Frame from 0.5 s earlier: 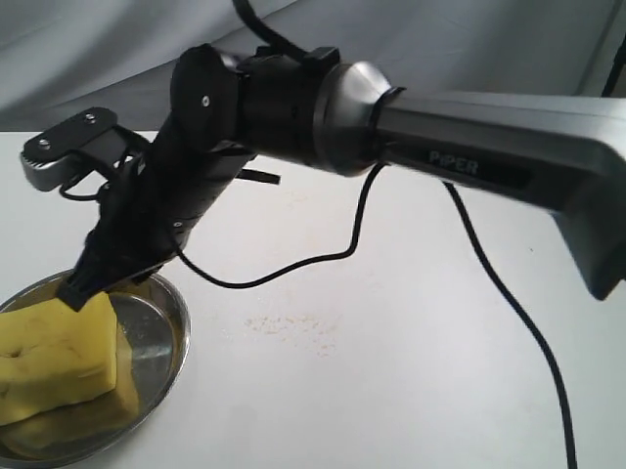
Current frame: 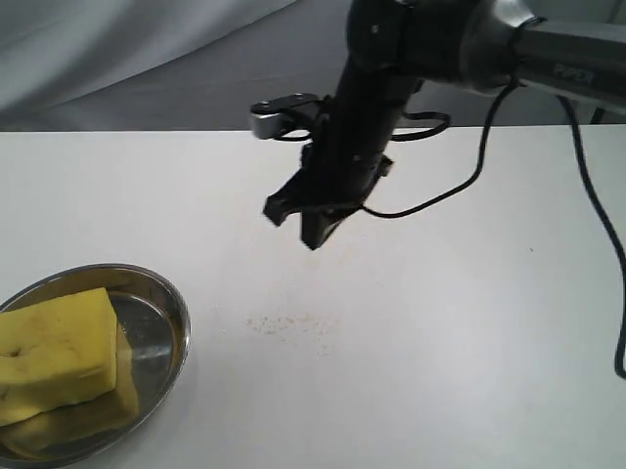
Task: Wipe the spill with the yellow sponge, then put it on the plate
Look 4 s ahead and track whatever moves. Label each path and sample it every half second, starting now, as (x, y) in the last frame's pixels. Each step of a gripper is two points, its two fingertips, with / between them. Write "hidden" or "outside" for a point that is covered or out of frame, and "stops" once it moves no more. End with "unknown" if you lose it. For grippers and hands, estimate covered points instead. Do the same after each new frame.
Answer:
robot's right gripper: (304, 242)/(304, 242) (497, 238)/(497, 238) (595, 265)/(595, 265) outside outside outside outside outside outside

